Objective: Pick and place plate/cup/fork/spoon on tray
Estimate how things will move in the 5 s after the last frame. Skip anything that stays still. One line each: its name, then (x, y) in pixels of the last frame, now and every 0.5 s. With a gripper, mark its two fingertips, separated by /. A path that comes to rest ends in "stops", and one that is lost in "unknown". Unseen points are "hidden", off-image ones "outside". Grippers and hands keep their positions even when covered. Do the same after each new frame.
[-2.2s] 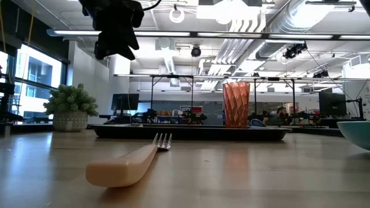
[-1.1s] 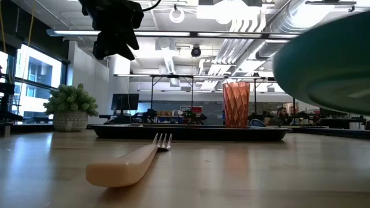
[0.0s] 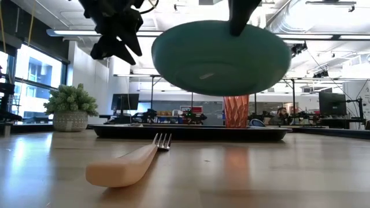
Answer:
teal plate: (221, 58) (195, 68) (189, 80) (187, 96) (191, 109) (194, 115) (195, 116) (194, 117) (194, 122) stops
robot's left gripper: (135, 64)/(140, 57) (136, 59)/(141, 52) (129, 41)/(133, 34) (125, 36)/(129, 29) stops
robot's right gripper: (233, 40)/(233, 40) (209, 56)/(209, 56) (188, 68)/(188, 68) (181, 90)/(181, 90) (177, 98)/(177, 98) (179, 109)/(179, 109) (181, 112)/(181, 112) (177, 112)/(178, 112) (178, 121)/(179, 121) (176, 120)/(177, 121) (173, 117)/(177, 118)

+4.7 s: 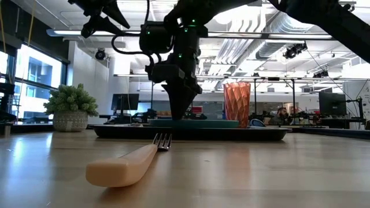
robot's right gripper: (174, 120)/(176, 120) (170, 102)/(174, 104) (187, 74)/(190, 75) (209, 59)/(212, 59) (219, 52)/(222, 52) (228, 66)/(231, 66) (228, 73)/(232, 75) (229, 80)/(232, 81) (228, 85)/(231, 86) stops

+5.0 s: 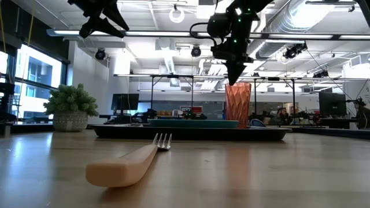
robot's left gripper: (124, 37)/(128, 31) (124, 37)/(128, 31) (124, 37)/(128, 31) (124, 37)/(128, 31) (124, 37)/(128, 31) (124, 37)/(128, 31) (124, 37)/(128, 31) (121, 39)/(128, 32) (131, 25)/(137, 13) outside outside
robot's right gripper: (230, 86)/(230, 86) (230, 86)/(230, 86) (231, 86)/(231, 86) (230, 86)/(232, 86) (230, 86)/(232, 86) (230, 84)/(232, 84) (228, 73)/(231, 73) (224, 46)/(227, 49) (217, 11)/(220, 16) outside outside

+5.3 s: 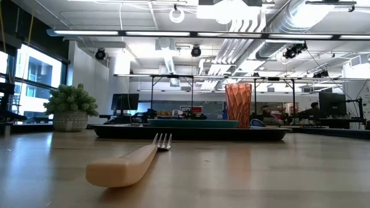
fork with peach handle: (129, 164) (129, 164) (129, 164) (129, 164) (129, 164) (129, 164) (129, 164) (129, 164) (129, 164) (120, 164) (100, 163)
robot's left gripper: outside outside outside outside (186, 5)/outside (182, 43)/(200, 30) (152, 102)/(188, 87) (133, 120)/(169, 110) (127, 147)/(164, 140) (110, 168)/(146, 165) (111, 177)/(119, 177)
robot's right gripper: outside outside outside outside outside/(249, 2) stops

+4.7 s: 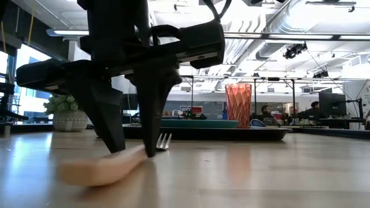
fork with peach handle: (113, 164) (91, 162) (108, 128) (139, 89) (129, 75) (128, 86) (129, 103) (134, 115) (138, 125) stops
robot's left gripper: (109, 176)/(134, 175) (110, 177)/(119, 177) (132, 131)/(139, 130) (151, 96)/(157, 95) (139, 74)/(143, 73) (131, 88)/(134, 88) (132, 103)/(135, 102) (136, 118)/(139, 117) (139, 128)/(142, 127) stops

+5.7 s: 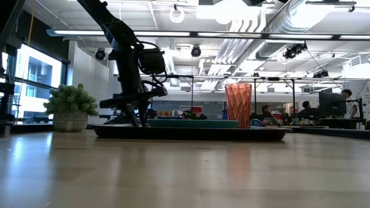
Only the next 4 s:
robot's left gripper: (138, 128)/(142, 127) (138, 128)/(143, 126) (139, 119)/(143, 118) (145, 72)/(148, 70) (157, 20)/(157, 15) (129, 46)/(129, 41) (97, 39)/(95, 34) (90, 49)/(87, 44) (91, 53)/(87, 48)
robot's right gripper: (249, 1)/(251, 5) (249, 1)/(251, 5) (249, 1)/(251, 5) (249, 1)/(251, 5) (246, 6)/(248, 10) (240, 14)/(242, 17) (233, 8)/(235, 11) outside/(228, 1) outside

